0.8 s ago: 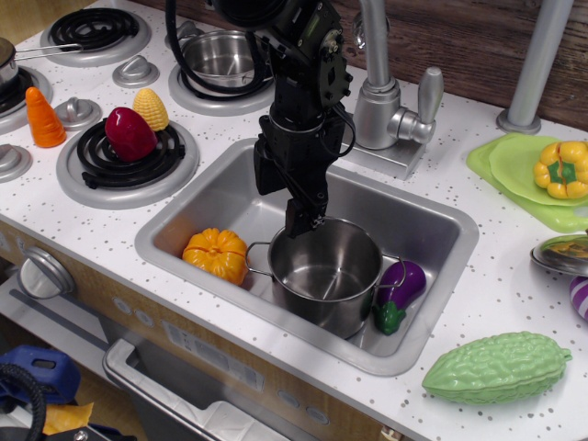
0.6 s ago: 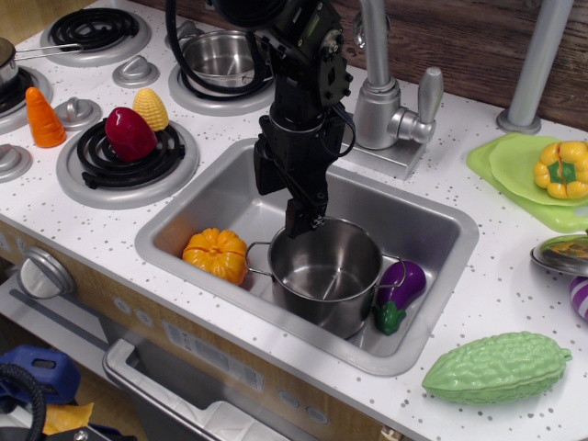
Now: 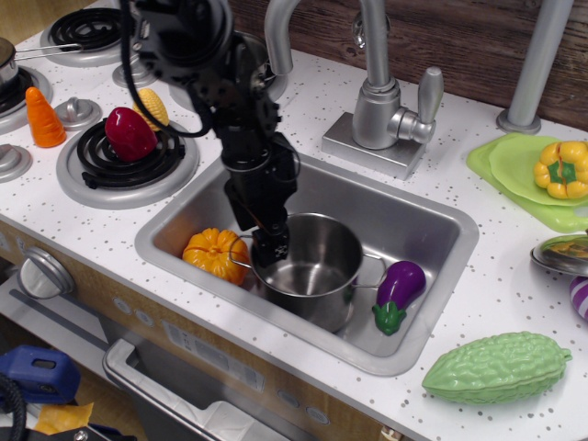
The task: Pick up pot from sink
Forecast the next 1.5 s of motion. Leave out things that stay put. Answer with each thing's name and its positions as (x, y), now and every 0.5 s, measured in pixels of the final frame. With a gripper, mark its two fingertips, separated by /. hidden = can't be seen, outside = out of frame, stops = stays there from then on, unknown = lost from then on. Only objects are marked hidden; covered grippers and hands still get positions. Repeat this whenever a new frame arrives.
tall steel pot: (306, 273) (300, 265) (321, 238) (337, 216)
black robot gripper: (244, 230)/(266, 266) (255, 240)/(265, 253) (286, 202)/(297, 214) (311, 171)/(322, 183)

